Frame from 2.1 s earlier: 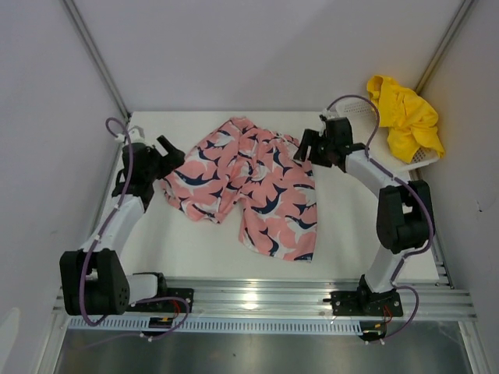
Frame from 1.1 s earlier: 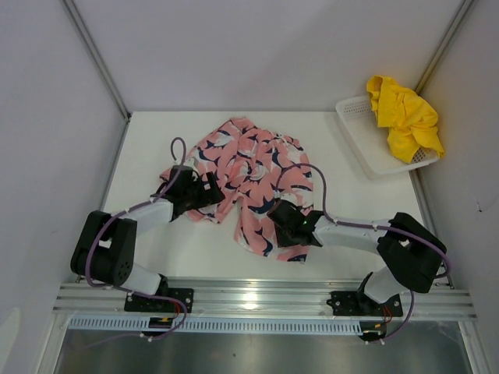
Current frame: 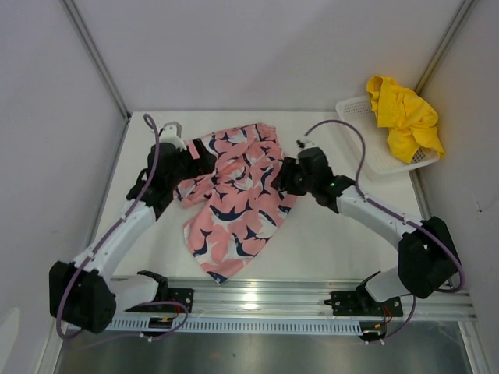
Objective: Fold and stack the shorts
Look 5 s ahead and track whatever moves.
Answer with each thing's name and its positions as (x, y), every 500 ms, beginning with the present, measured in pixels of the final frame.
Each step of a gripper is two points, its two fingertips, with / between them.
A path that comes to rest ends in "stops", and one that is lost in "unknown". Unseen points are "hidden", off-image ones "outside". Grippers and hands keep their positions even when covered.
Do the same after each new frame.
pink shark-print shorts: (233, 192) (231, 192) (230, 191) (228, 190) (228, 189) (228, 189) (228, 189) (232, 189) (237, 189) (246, 189) (247, 189)
robot's left gripper: (190, 162)/(215, 157) (219, 220)/(244, 227) (224, 240)/(247, 253) (225, 249)/(247, 265) (227, 252)/(250, 267) (228, 252)/(251, 267) (229, 256)/(251, 272) (233, 264)/(244, 274) (246, 271)/(246, 271) (231, 261)/(245, 272) (255, 264)/(267, 282)
robot's right gripper: (271, 185)/(281, 187) (300, 178)/(309, 185) (295, 170)/(302, 177) (292, 165)/(299, 173) (291, 163)/(298, 172) (291, 164)/(296, 171) (296, 170)/(296, 170) (302, 169)/(302, 169) (312, 164)/(312, 164) (317, 165)/(317, 165) (317, 166)/(317, 166)

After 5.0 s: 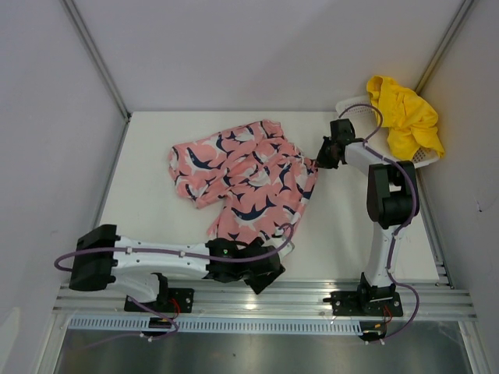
pink shark-print shorts: (247, 189) (247, 189) (249, 189) (249, 189) (249, 189) (249, 189) (248, 188) (244, 185) (240, 185) (240, 178) (242, 180)
robot's left gripper: (253, 264)/(266, 281) (255, 263)/(263, 273) (233, 251)/(250, 263) (211, 229)/(229, 228) (212, 236)/(227, 231) (206, 237)/(222, 232) (219, 234)/(222, 233) (207, 221)/(207, 221) (192, 218)/(192, 218) (187, 189)/(187, 189) (175, 190)/(190, 179)

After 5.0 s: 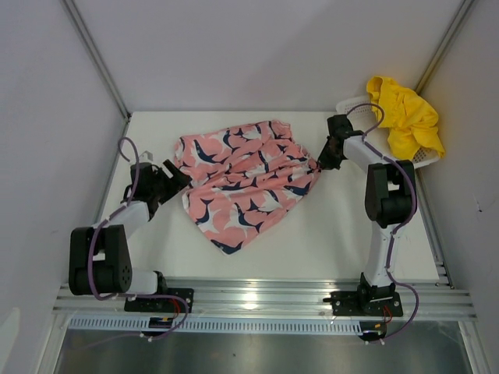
pink shark-print shorts: (242, 180) (242, 180) (242, 180) (242, 180) (242, 180) (245, 184) (249, 188) (253, 192) (254, 192) (256, 192) (263, 199)
robot's left gripper: (175, 190)/(190, 179) (187, 179)/(210, 174) (234, 225)/(255, 241) (242, 237)/(256, 252) (244, 235)/(249, 239) (262, 251)/(262, 251) (262, 272)/(264, 275) (256, 249)/(266, 259) (259, 264)/(269, 277) (264, 266)/(273, 275) (276, 282)/(276, 282)
robot's right gripper: (322, 168)/(322, 168) (323, 168)/(323, 168) (323, 169)/(323, 169) (322, 170)/(322, 170) (322, 170)/(322, 170) (327, 174)/(327, 174) (331, 175)/(331, 175) (332, 173)/(332, 173) (331, 174)/(331, 174) (331, 176)/(331, 176) (340, 184)/(340, 184)

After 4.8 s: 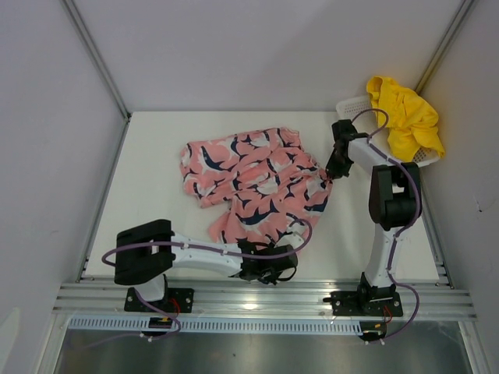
pink shark-print shorts: (257, 193) (271, 206) (296, 199) (325, 171) (353, 155) (304, 170) (280, 146) (307, 149) (265, 137) (214, 99) (257, 104)
robot's left gripper: (277, 272)/(277, 272) (279, 283)/(279, 283) (262, 233)/(262, 233) (216, 177)/(216, 177) (171, 181)/(171, 181) (209, 174)/(209, 174) (166, 166)/(166, 166) (160, 166)/(160, 166) (203, 138)/(203, 138) (118, 83)/(118, 83) (126, 70)/(126, 70)
robot's right gripper: (333, 178)/(333, 178) (350, 182)/(350, 182) (369, 135)/(369, 135) (375, 62)/(375, 62) (483, 89)/(483, 89) (263, 79)/(263, 79) (413, 56)/(413, 56) (374, 64)/(374, 64) (308, 51)/(308, 51) outside (323, 17)/(323, 17)

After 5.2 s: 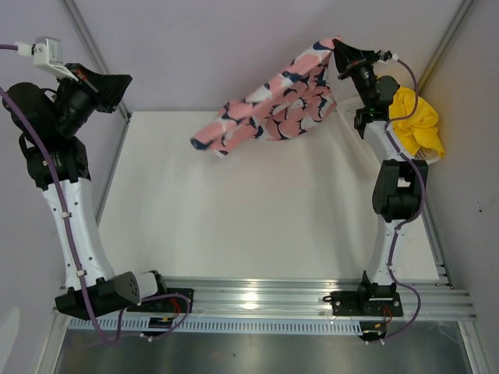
pink shark-print shorts: (274, 107) (293, 115) (272, 133) (263, 137) (280, 138) (281, 135) (282, 136) (287, 133) (293, 128) (294, 130) (298, 140)
robot's left gripper: (130, 75)/(130, 75) (160, 108)/(160, 108) (213, 149)/(219, 153) (234, 183)/(248, 192) (235, 193)/(251, 199) (255, 196)/(278, 207) (267, 183)/(292, 192) (265, 174)/(276, 176) (256, 181)/(256, 181) (245, 172)/(245, 172) (220, 161)/(220, 161)
robot's right gripper: (332, 40)/(332, 40) (352, 27)/(352, 27) (284, 47)/(284, 47) (280, 53)/(280, 53) (286, 54)/(286, 54) (295, 52)/(295, 52) (296, 56)/(296, 56) (296, 59)/(296, 59) (311, 55)/(311, 55) (316, 55)/(316, 55) (346, 53)/(346, 53)

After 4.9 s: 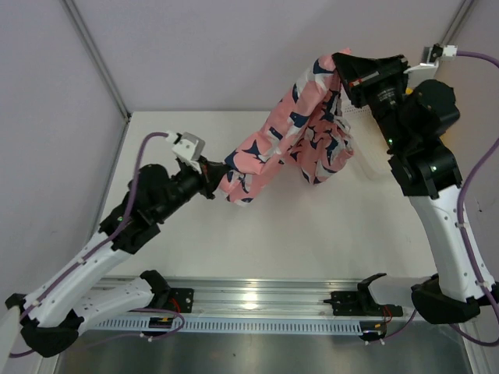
pink shark-print shorts: (295, 136) (308, 152) (303, 174) (330, 190) (285, 171) (258, 161) (254, 162) (252, 162) (243, 162) (233, 162) (227, 168)
robot's left gripper: (228, 165)/(228, 165) (180, 145)/(180, 145) (176, 164)/(176, 164) (221, 178)/(221, 178) (212, 190)/(212, 190) (196, 182)/(196, 182) (183, 191)/(183, 191) (179, 187)/(179, 187) (170, 180)/(170, 180) (154, 178)/(154, 178) (154, 178)/(154, 178)
robot's right gripper: (336, 55)/(336, 55) (391, 45)/(391, 45) (420, 88)/(420, 88) (365, 84)/(365, 84) (291, 84)/(291, 84) (271, 96)/(276, 113) (288, 87)/(306, 98) (305, 159)/(329, 160) (283, 164)/(304, 155) (286, 173)/(297, 166) (266, 168)/(266, 168)

